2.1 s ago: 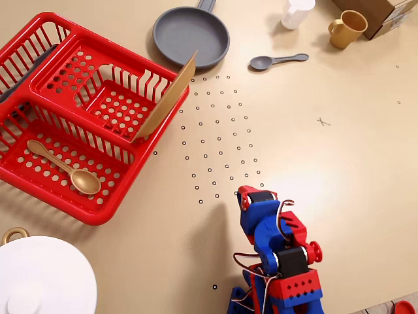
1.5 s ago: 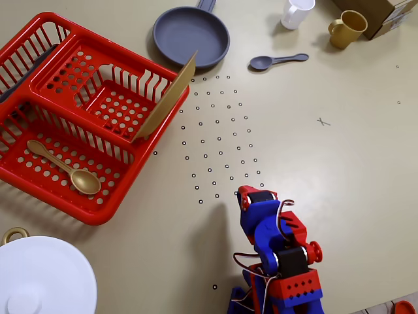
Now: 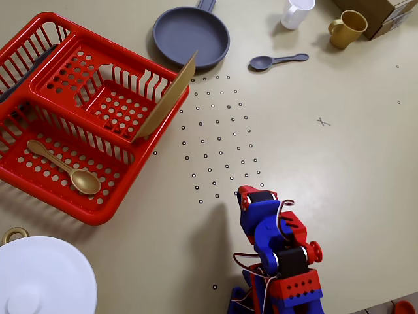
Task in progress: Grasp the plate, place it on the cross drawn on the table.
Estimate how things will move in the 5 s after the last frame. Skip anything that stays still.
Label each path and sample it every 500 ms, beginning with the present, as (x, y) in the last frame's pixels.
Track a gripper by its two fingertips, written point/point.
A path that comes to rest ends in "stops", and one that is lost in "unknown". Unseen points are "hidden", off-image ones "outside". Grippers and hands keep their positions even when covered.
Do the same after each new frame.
tan plate: (166, 98) (166, 98) (166, 98) (166, 98) (166, 98) (166, 98) (166, 98) (167, 96) (168, 90) (168, 84) (167, 79)
red and blue gripper: (240, 190)/(239, 194) (234, 179)/(237, 192) (228, 167)/(235, 190) (196, 145)/(218, 158) (135, 138)/(197, 127) (136, 122)/(189, 116) (134, 110)/(180, 111) (136, 100)/(175, 106) (153, 100)/(176, 106) (169, 100)/(177, 105) (173, 93)/(177, 98)

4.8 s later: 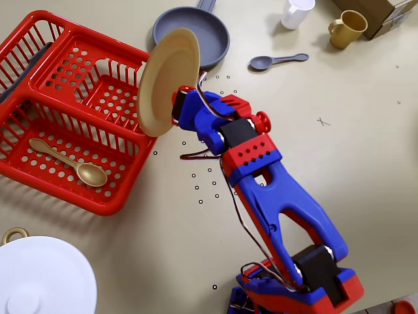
tan plate: (168, 82) (164, 74) (182, 68) (236, 66) (289, 64) (325, 71) (332, 90) (331, 92) (330, 95) stops
red and blue gripper: (172, 98)/(177, 103) (174, 85)/(178, 91) (198, 77)/(201, 83) (254, 74)/(257, 81) (310, 71)/(312, 78) (346, 76)/(347, 84) (348, 92)/(349, 99) (343, 106)/(345, 113) (339, 119)/(342, 127) (347, 128)/(343, 139) (329, 112)/(329, 124)

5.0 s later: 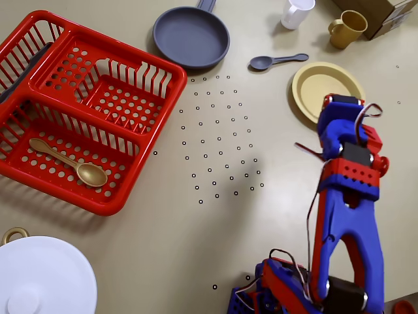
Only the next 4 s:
red and blue gripper: (329, 112)/(329, 124) (278, 141)/(277, 150) (256, 173)/(255, 180) (241, 194)/(241, 199) stops

